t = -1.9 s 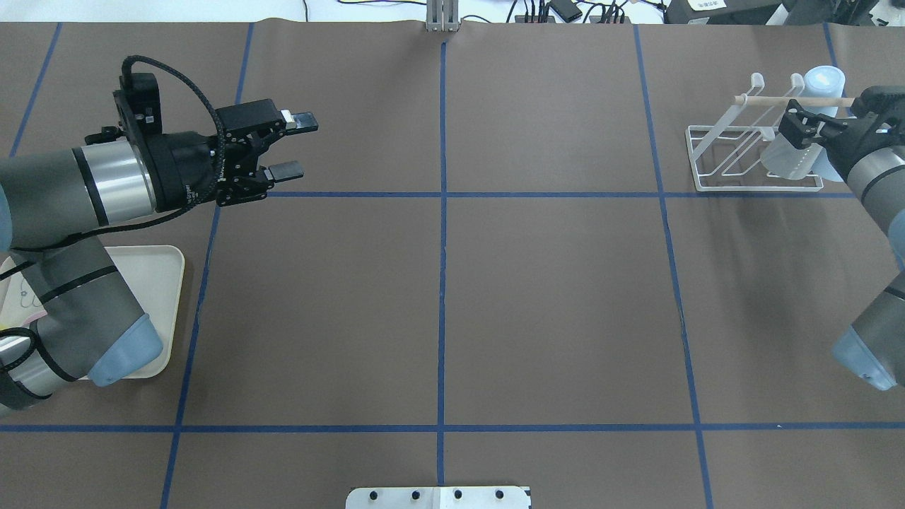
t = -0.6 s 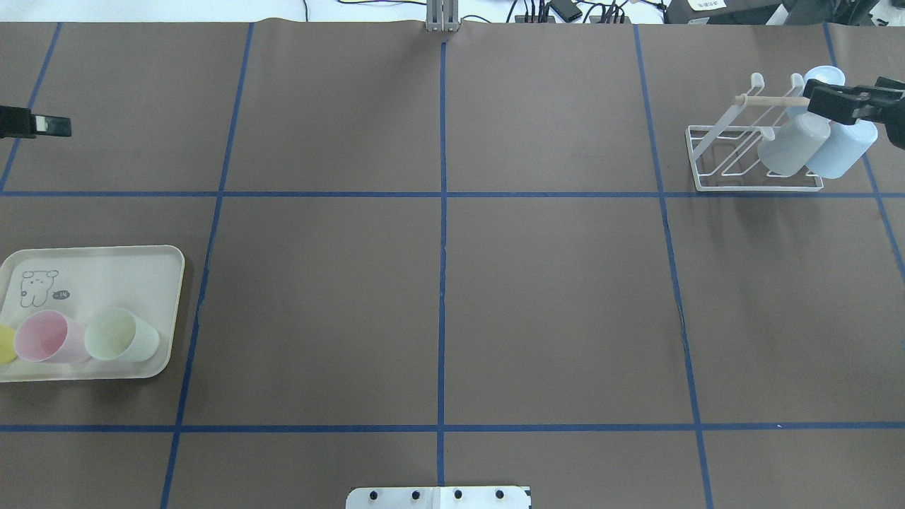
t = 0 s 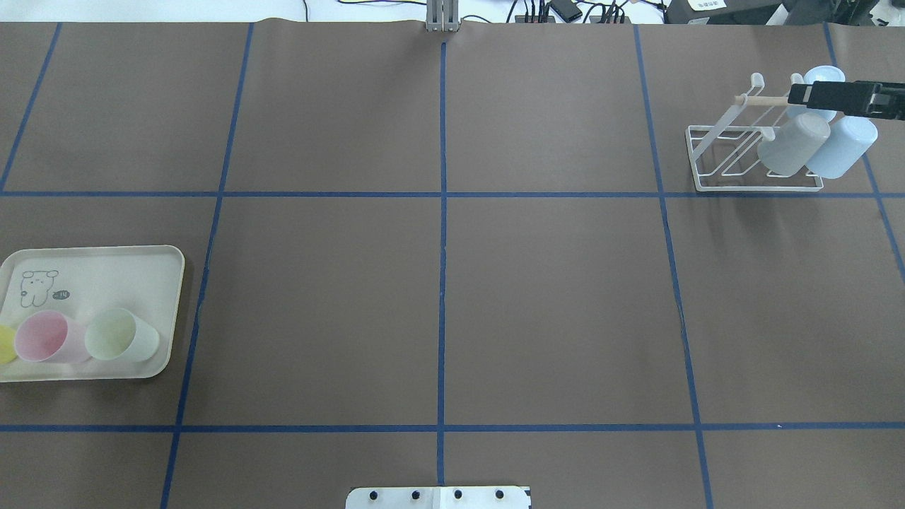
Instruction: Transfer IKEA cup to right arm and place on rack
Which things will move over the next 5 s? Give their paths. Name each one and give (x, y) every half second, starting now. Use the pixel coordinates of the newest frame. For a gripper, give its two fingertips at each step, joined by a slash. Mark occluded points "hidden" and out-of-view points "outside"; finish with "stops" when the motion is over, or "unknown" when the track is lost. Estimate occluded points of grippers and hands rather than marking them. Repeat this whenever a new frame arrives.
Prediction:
yellow cup: (3, 344) (3, 344) (3, 344) (3, 344) (3, 344) (3, 344) (3, 344) (2, 345) (1, 328) (0, 285) (11, 171)
robot's right gripper: (791, 94)/(845, 99) (757, 84)/(799, 107) (741, 74)/(778, 107) (739, 75)/(776, 108) (738, 78)/(775, 111) (738, 78)/(775, 111) (738, 78)/(774, 111) (737, 77)/(774, 111) (737, 77)/(774, 110) (740, 73)/(776, 107) (739, 68)/(775, 102)

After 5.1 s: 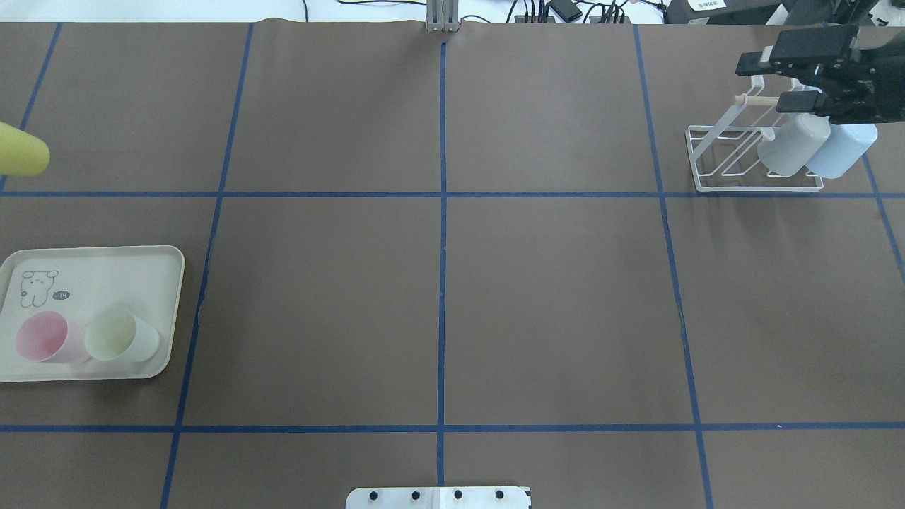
yellow cup: (13, 150) (83, 64) (169, 44) (256, 24) (325, 17) (344, 23) (396, 38) (429, 50) (448, 65) (467, 84) (482, 95)
robot's left gripper: outside (58, 67)/(59, 66) (141, 52)/(141, 51) (236, 46)/(236, 44) (315, 48)/(315, 46) (344, 58)/(343, 56) (395, 76)/(395, 74) (426, 88)/(425, 85) (444, 100)/(443, 98) (463, 122)/(462, 120) (478, 131)/(477, 129)
robot's right gripper: (738, 68)/(775, 102) (735, 60)/(770, 97) (690, 17)/(722, 67) (619, 26)/(649, 79) (566, 48)/(584, 106) (534, 54)/(539, 115) (513, 53)/(512, 116) (512, 49)/(509, 113) (508, 56)/(506, 119) (507, 56)/(504, 118) (497, 54)/(497, 116)

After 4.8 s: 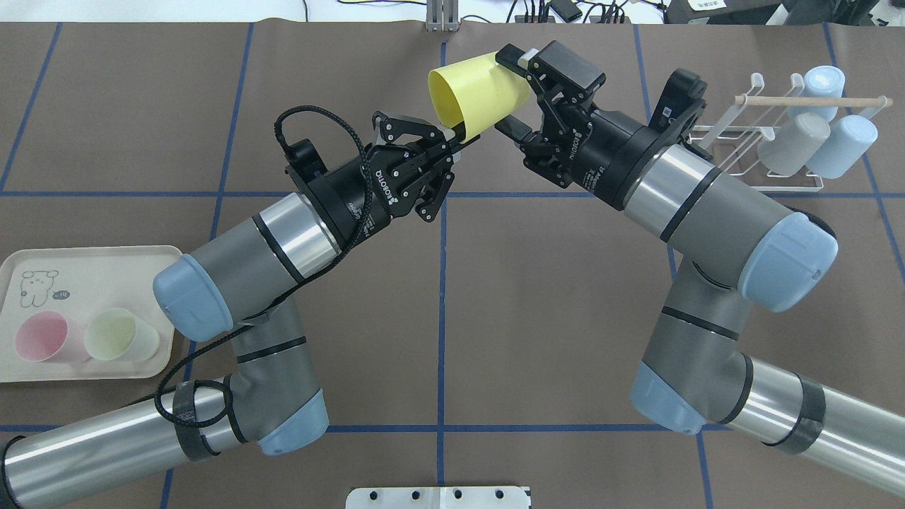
yellow cup: (481, 93) (484, 98) (486, 102) (486, 103) (494, 96) (534, 58) (644, 41) (744, 30) (824, 27) (837, 41) (820, 52)
robot's left gripper: (474, 129)/(473, 127) (480, 133)/(479, 131) (483, 137)/(482, 135) (484, 138)/(484, 136) (486, 160)/(473, 115) (472, 168)/(451, 97) (420, 152)/(406, 81) (373, 147)/(366, 79) (323, 160)/(325, 105) (298, 168)/(307, 120) (297, 169)/(306, 121)
robot's right gripper: (501, 54)/(500, 117) (495, 52)/(494, 115) (493, 53)/(493, 116) (488, 59)/(488, 108) (491, 57)/(489, 103) (538, 8)/(534, 57) outside/(646, 28) outside/(766, 16) outside (814, 25)/(859, 22) (795, 44)/(839, 41)

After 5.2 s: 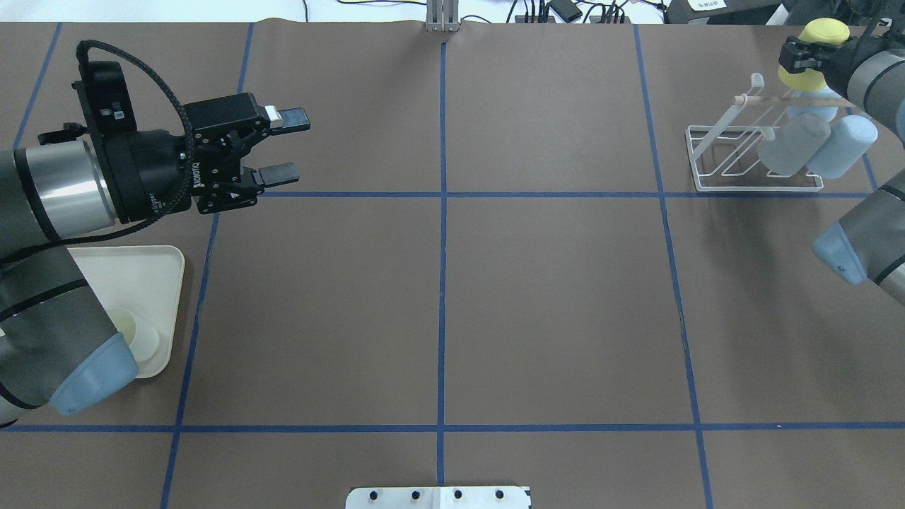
yellow cup: (813, 55) (806, 63) (790, 79) (791, 83) (810, 83) (809, 86) (786, 99) stops
robot's left gripper: (297, 169)/(307, 121) (297, 169)/(307, 122) (298, 170)/(307, 123) (299, 170)/(309, 123) (301, 171)/(310, 123) (301, 172)/(310, 124) (299, 171)/(308, 123) (276, 158)/(299, 119) (184, 156)/(221, 140) (74, 188)/(116, 194) (20, 229)/(65, 242)
robot's right gripper: (789, 43)/(831, 40) (781, 52)/(823, 48) (763, 68)/(803, 64) (765, 73)/(806, 69) (788, 71)/(830, 67) (791, 68)/(839, 64) (790, 59)/(848, 54) (806, 38)/(863, 35) (796, 48)/(852, 47) (773, 55)/(821, 68) (762, 55)/(806, 75)

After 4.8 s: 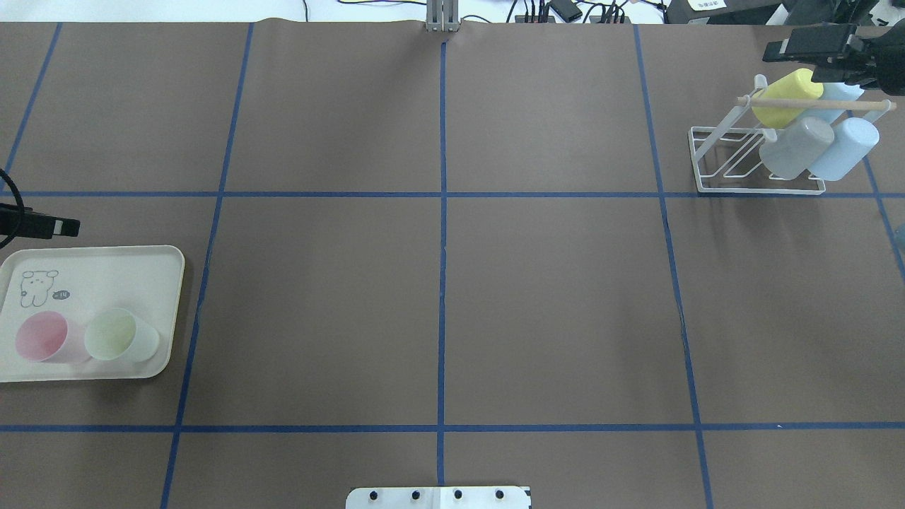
pink cup: (52, 338) (52, 338) (52, 338) (52, 338) (52, 338) (52, 338) (39, 310) (17, 228) (48, 120) (141, 48) (254, 38)
robot's left gripper: (36, 213)/(79, 226) outside/(44, 264) outside/(23, 287) outside/(41, 311) (8, 310)/(50, 328) (23, 320)/(53, 334) (28, 312)/(28, 312) outside outside (115, 59)/(116, 58) (261, 58)/(262, 56)
robot's right gripper: (766, 55)/(810, 73) (758, 55)/(800, 76) (756, 56)/(798, 77) (757, 59)/(799, 80) (758, 62)/(800, 82) (757, 63)/(799, 84) (756, 64)/(797, 84) (750, 64)/(791, 84) (721, 62)/(760, 87) (667, 58)/(704, 90) (582, 30)/(614, 77)

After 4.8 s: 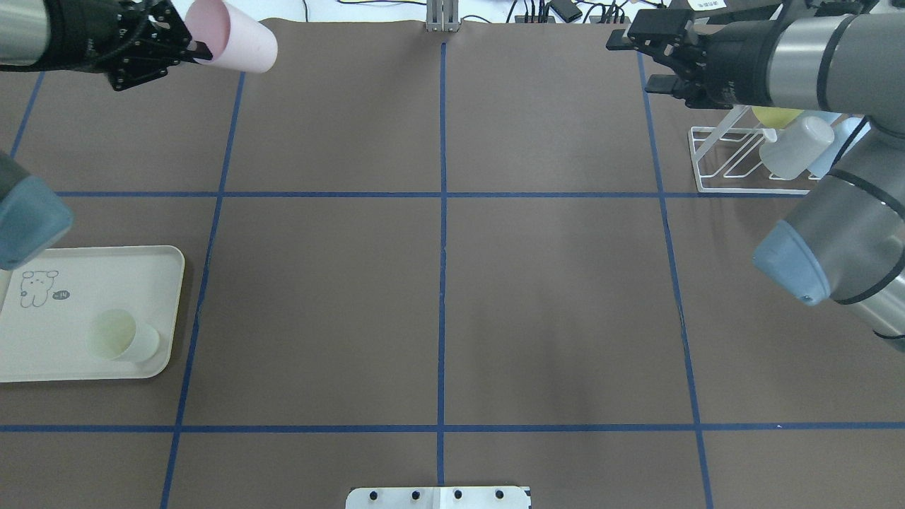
pink cup: (231, 35) (288, 43) (345, 50) (401, 58) (441, 74) (456, 76) (464, 84) (471, 94) (476, 100) (480, 105) (483, 109)
robot's left gripper: (206, 56)/(207, 55) (311, 59)/(312, 57) (346, 69)/(346, 67) (398, 93)/(398, 91) (438, 110)/(437, 108) (451, 111)/(451, 109) (461, 124)/(460, 122) (466, 128)/(465, 126) (476, 137)/(475, 135) (480, 145)/(480, 144) (482, 147)/(482, 145)
robot's right gripper: (612, 43)/(647, 83) (555, 20)/(580, 76) (531, 31)/(551, 88) (501, 63)/(515, 116) (488, 59)/(496, 115) stops

